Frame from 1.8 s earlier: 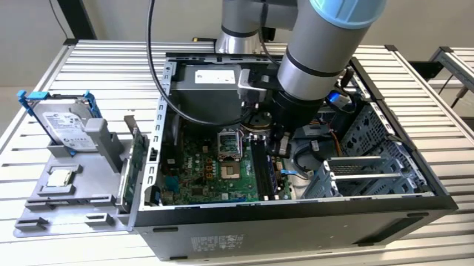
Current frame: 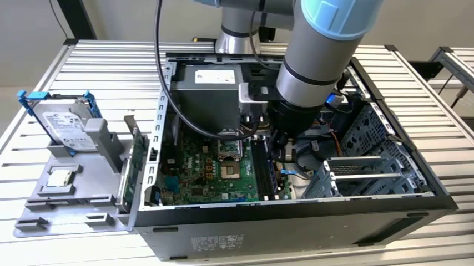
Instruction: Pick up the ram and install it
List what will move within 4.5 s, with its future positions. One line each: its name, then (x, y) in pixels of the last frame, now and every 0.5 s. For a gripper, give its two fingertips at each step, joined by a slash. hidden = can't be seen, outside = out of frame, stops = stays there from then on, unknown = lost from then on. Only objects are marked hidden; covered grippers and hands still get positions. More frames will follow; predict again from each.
gripper: (273, 157)/(273, 157) (273, 158)/(273, 158) (273, 160)/(273, 160) (274, 159)/(274, 159) (276, 153)/(276, 153) (278, 147)/(278, 147) (280, 140)/(280, 140) (283, 132)/(283, 132) (284, 128)/(284, 128) (284, 128)/(284, 128)

